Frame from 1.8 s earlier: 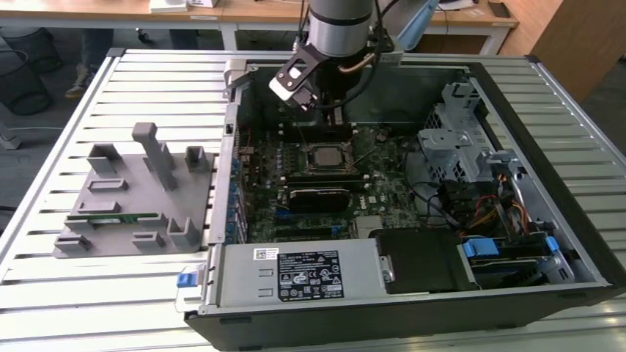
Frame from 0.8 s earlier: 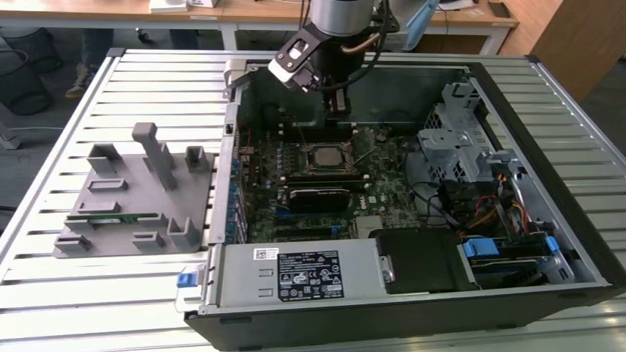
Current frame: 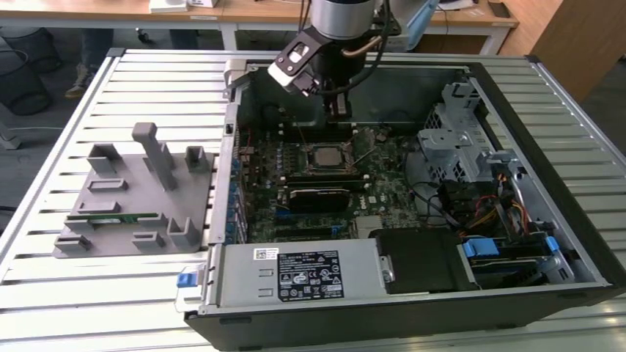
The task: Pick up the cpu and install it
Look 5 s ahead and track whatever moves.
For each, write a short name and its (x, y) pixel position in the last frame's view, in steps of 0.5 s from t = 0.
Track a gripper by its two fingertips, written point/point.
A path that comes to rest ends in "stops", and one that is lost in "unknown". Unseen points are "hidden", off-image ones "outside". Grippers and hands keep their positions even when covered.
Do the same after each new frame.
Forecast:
gripper: (330, 132)/(330, 132) (332, 133)/(332, 133) (337, 134)/(337, 133) (341, 134)/(341, 133) (346, 134)/(346, 133) (349, 134)/(349, 134) (355, 134)/(355, 134) (361, 134)/(361, 134) (364, 133)/(364, 133) stops

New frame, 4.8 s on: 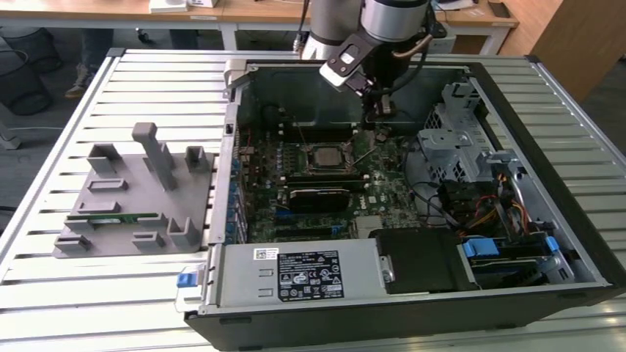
gripper: (366, 132)/(366, 131) (368, 133)/(368, 133) (370, 134)/(370, 134) (372, 134)/(372, 134) (375, 135)/(375, 135) (376, 136)/(376, 136) (378, 137)/(378, 136) (380, 137)/(379, 137) stops

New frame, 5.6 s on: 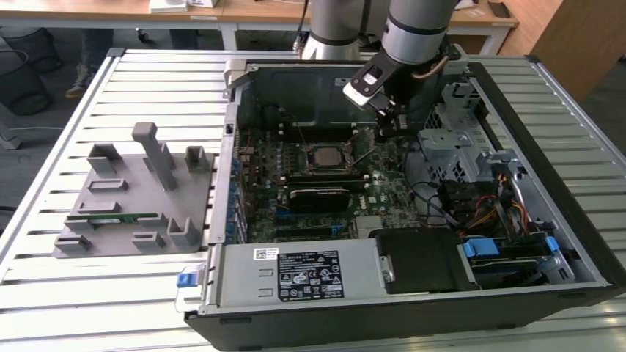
thin metal CPU socket lever: (364, 156) (363, 155) (361, 154) (359, 153) (357, 152) (353, 150) (350, 150) (347, 150) (344, 150) (340, 151) (335, 154)
gripper: (378, 144)/(378, 143) (375, 143)/(375, 143) (373, 143)/(373, 143) (369, 143)/(369, 143) (364, 143)/(364, 143) (360, 143)/(360, 143) (355, 143)/(355, 143) (351, 144)/(350, 144) (345, 144)/(345, 144) (336, 145)/(336, 145) (328, 146)/(328, 146)

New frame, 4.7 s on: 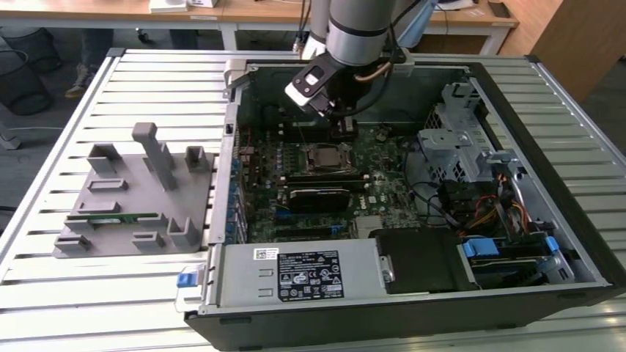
thin metal CPU socket lever: (337, 153) (334, 155) (331, 158) (330, 160) (329, 163) (328, 165) stops
gripper: (333, 145)/(333, 145) (325, 147)/(325, 147) (321, 149)/(321, 149) (317, 152)/(317, 151) (316, 155)/(316, 154) stops

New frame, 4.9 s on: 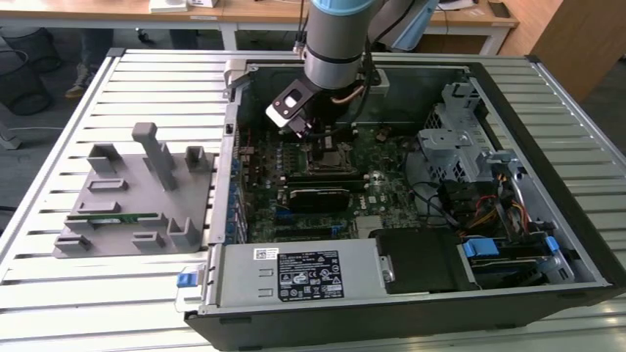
gripper: (316, 159)/(316, 159) (317, 155)/(317, 155) (319, 155)/(319, 155) (323, 155)/(323, 155) (326, 155)/(325, 155) (327, 155)/(327, 155) (328, 154)/(327, 154) (328, 152)/(328, 152) (328, 148)/(328, 148) (329, 145)/(329, 145) (329, 141)/(329, 141)

